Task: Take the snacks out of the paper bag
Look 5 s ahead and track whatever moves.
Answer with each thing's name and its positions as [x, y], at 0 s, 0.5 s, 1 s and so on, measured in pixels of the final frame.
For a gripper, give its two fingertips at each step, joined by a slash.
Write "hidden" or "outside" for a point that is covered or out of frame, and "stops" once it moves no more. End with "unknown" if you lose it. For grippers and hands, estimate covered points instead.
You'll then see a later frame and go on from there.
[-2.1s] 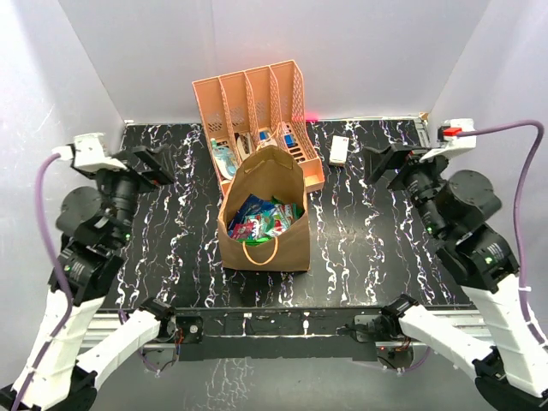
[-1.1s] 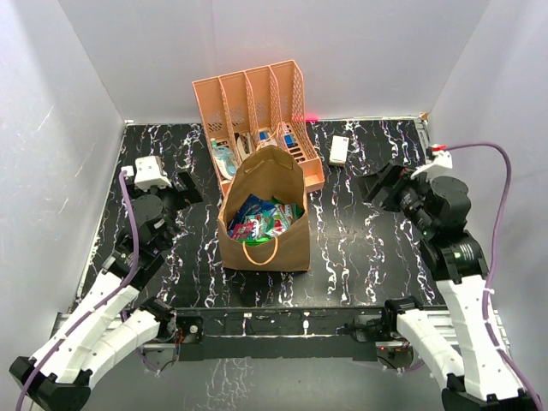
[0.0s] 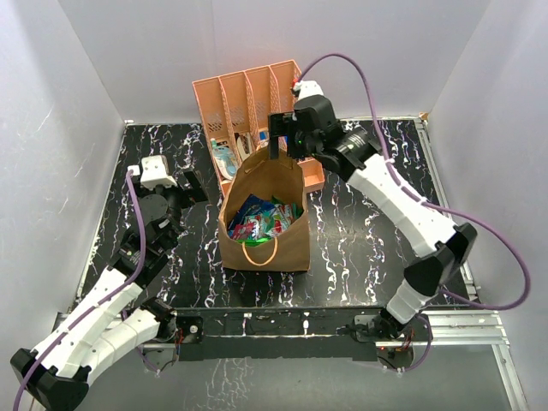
green Chuba chips bag: [265, 233] [265, 233] [264, 239] [259, 250] [258, 253] [257, 255] [256, 257] [257, 260] [259, 261] [259, 260] [260, 250]
blue Burts crisps packet: [246, 230] [246, 230] [245, 234] [242, 241] [243, 242] [243, 243] [245, 244] [247, 245] [250, 245] [250, 243] [248, 236]
robot's left gripper: [160, 177]/[197, 171] [166, 178]/[202, 173] [215, 138]/[249, 142] [243, 135]/[261, 136] [270, 145]/[273, 136] [277, 142]/[276, 135] [286, 142]/[285, 136] [285, 142]/[284, 138] [283, 144]/[283, 143] [263, 146]/[264, 146] [255, 149]/[259, 146]
robot's right gripper: [270, 147]/[303, 143] [266, 132]/[271, 132] [267, 134]/[268, 134] [275, 134]/[276, 134] [277, 135]/[278, 135] [281, 136]/[282, 136] [280, 138]/[281, 138] [282, 138]/[283, 138] [285, 139]/[286, 138] [277, 140]/[279, 140] [259, 147]/[260, 146]

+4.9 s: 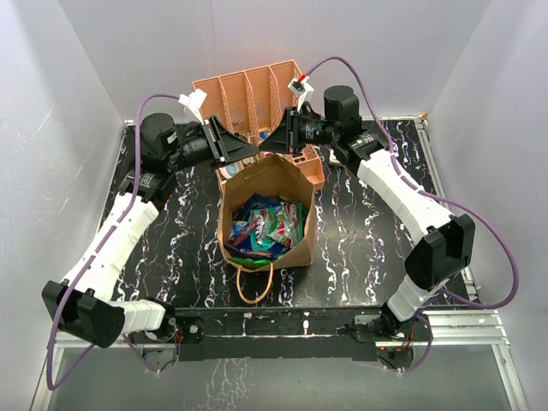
brown paper bag: [267, 216] [269, 211] [269, 211] [269, 211] [261, 221] [246, 220] [203, 228] [173, 215] [156, 213] [183, 204] [206, 209]
green Chuba chips bag: [259, 253] [262, 239] [262, 239] [262, 239] [275, 253] [275, 247] [220, 263] [146, 251] [138, 244] [217, 211] [235, 198]
blue and white snack packet: [256, 211] [256, 206] [256, 206] [256, 206] [246, 213] [229, 215] [190, 223] [164, 215] [133, 218] hidden [216, 207]
teal Fox's candy packet: [274, 226] [273, 220] [273, 220] [273, 220] [263, 221] [250, 219] [211, 230] hidden hidden [185, 197] [195, 197]
blue Burts crisps packet: [248, 238] [247, 230] [247, 229] [247, 229] [254, 243] [251, 243] [208, 251] [156, 230] [128, 231] hidden [214, 212]
robot's left gripper: [254, 151]/[257, 149] [260, 146]/[265, 142] [266, 141]/[269, 138] [274, 139]/[275, 139] [243, 139]/[244, 139] [196, 146]/[197, 145] [158, 144]/[160, 144] [146, 127]/[148, 126] [105, 116]/[107, 116] [140, 114]/[142, 113] [176, 162]/[178, 162]
robot's right gripper: [259, 147]/[260, 147] [261, 146]/[262, 146] [267, 144]/[268, 144] [270, 146]/[273, 145] [300, 141]/[329, 135] [296, 163]/[324, 156] [291, 171]/[317, 163] [289, 176]/[314, 169] [286, 176]/[309, 169] [280, 183]/[302, 176] [259, 209]/[279, 200]

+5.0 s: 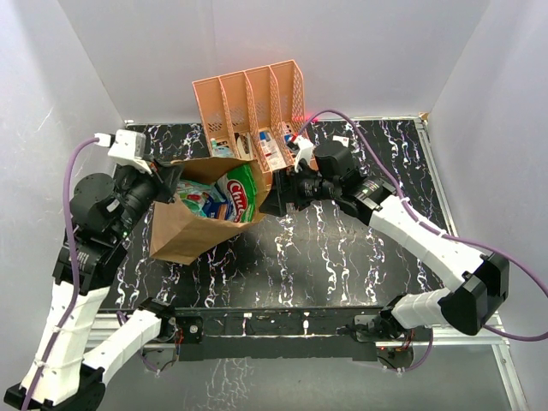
brown paper bag: [207, 209] [206, 210] [207, 211] [206, 211] [205, 211] [200, 208] [197, 207] stops
green Chuba chips bag: [236, 197] [237, 199] [237, 200] [237, 200] [233, 198] [227, 190] [221, 162] [292, 142] [388, 178] [389, 193] [396, 170]
blue and white snack packet: [216, 207] [217, 210] [217, 211] [218, 212] [218, 212] [210, 208] [191, 206] [195, 204] stops
teal Fox's candy packet: [195, 197] [200, 204] [200, 204] [200, 204] [199, 204] [189, 208] [178, 219] [175, 222] stops
blue Burts crisps packet: [214, 212] [216, 215] [217, 216] [218, 216] [218, 216] [206, 217] [196, 222] [191, 221] stops
robot's left gripper: [181, 164]/[182, 164] [201, 171]/[203, 171] [199, 174]/[200, 174] [197, 176]/[199, 177] [195, 176]/[197, 176] [173, 171]/[175, 171] [167, 169]/[168, 168] [160, 168]/[162, 167] [154, 163]/[155, 162] [152, 162]/[154, 161] [149, 161]/[151, 161]
robot's right gripper: [259, 209]/[279, 200] [258, 206]/[281, 203] [246, 197]/[263, 197] [248, 195]/[262, 197] [242, 196]/[245, 197] [223, 183]/[225, 183] [202, 136]/[204, 136] [269, 105]/[272, 105] [372, 171]/[374, 172] [396, 175]/[398, 176] [411, 141]/[413, 143]

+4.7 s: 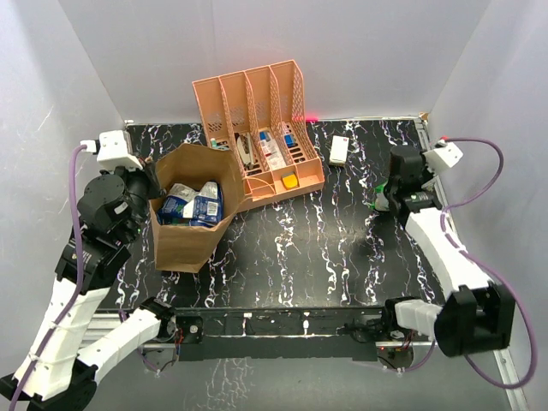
brown paper bag: [194, 205] [194, 205] [194, 205] [196, 205] [198, 204] [202, 200] [205, 202] [208, 218] [213, 237] [216, 248] [214, 246]
green Chuba chips bag: [396, 190] [395, 153] [388, 150] [397, 186] [400, 187] stops
blue and white snack packet: [197, 205] [197, 205] [197, 205] [199, 205] [200, 204] [205, 199] [208, 197] [210, 212] [234, 249] [253, 273] [250, 272]
teal Fox's candy packet: [176, 223] [176, 223] [176, 223] [177, 223] hidden hidden hidden hidden hidden [233, 246] [228, 241]
blue Burts crisps packet: [191, 221] [191, 221] [191, 221] [193, 221] [191, 218] hidden hidden [202, 237] [222, 257] [238, 274] [232, 270]
robot's left gripper: [150, 162]/[152, 161] [147, 160]/[149, 160] [148, 161]/[150, 161] [156, 160]/[158, 160] [151, 150]/[153, 149] [148, 132]/[150, 132] [157, 113]/[160, 113] [193, 172]/[194, 173] [226, 212]/[227, 213] [226, 214]/[227, 215] [214, 203]/[215, 204]
robot's right gripper: [410, 166]/[411, 168] [415, 112]/[416, 113] [415, 152]/[415, 154] [418, 204]/[424, 223] [391, 183]/[409, 202] [317, 195]/[339, 200] [307, 202]/[329, 206] [279, 219]/[301, 216] [242, 261]/[259, 253] [259, 256]/[282, 248] [260, 268]/[277, 274]

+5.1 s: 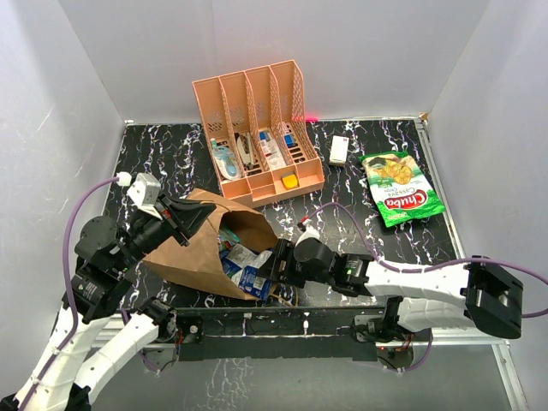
blue and white snack packet: [249, 271] [249, 269] [255, 261] [269, 238] [314, 193] [372, 166] [379, 149] [384, 179] [389, 189] stops
robot's left gripper: [213, 202]/[215, 203] [212, 201]/[213, 202] [206, 198]/[207, 199] [198, 195]/[200, 196] [196, 195]/[198, 196] [202, 205]/[204, 206] [200, 210]/[202, 211] [204, 216]/[206, 217] [201, 231]/[202, 232] [196, 224]/[198, 225] [198, 231]/[199, 231]
robot's right gripper: [257, 272]/[274, 277] [259, 265]/[269, 269] [265, 259]/[266, 260] [273, 219]/[274, 218] [312, 182]/[314, 182] [375, 154]/[377, 155] [390, 129]/[391, 131] [403, 196]/[405, 198] [412, 186]/[429, 207] [336, 185]/[357, 192] [264, 245]/[279, 234]

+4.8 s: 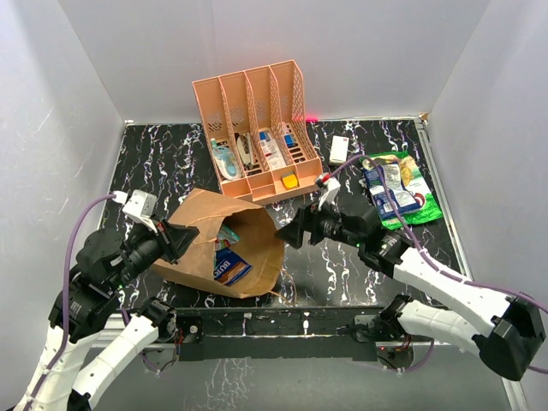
brown paper bag: [221, 245] [216, 246] [211, 251] [207, 256] [206, 254] [205, 252] [205, 250] [207, 255] stops
teal Fox's candy packet: [224, 237] [218, 243] [212, 250] [207, 257] [204, 261] [207, 252] [211, 247] [211, 265] [218, 271] [227, 260] [263, 222]
blue Burts crisps packet: [230, 266] [221, 271] [213, 274] [210, 278] [209, 279] [207, 276] [207, 275] [212, 279] [213, 278] [211, 273] [209, 269]
robot's left gripper: [197, 228]/[198, 229] [197, 227]/[199, 227] [181, 222]/[183, 222] [183, 222]/[184, 222] [184, 220]/[186, 221] [184, 218]/[186, 218] [184, 218]/[186, 218] [185, 219]/[186, 220] [185, 218]/[187, 218] [183, 214]/[184, 214] [179, 213]/[181, 213]
robot's right gripper: [276, 231]/[294, 223] [242, 274]/[255, 262] [190, 299]/[203, 280] [219, 276]/[230, 250] [208, 262]/[213, 235] [200, 252]/[205, 229] [203, 243]/[204, 239] [215, 254]/[215, 251] [223, 260]/[224, 258] [235, 248]/[236, 246] [280, 209]/[281, 207]

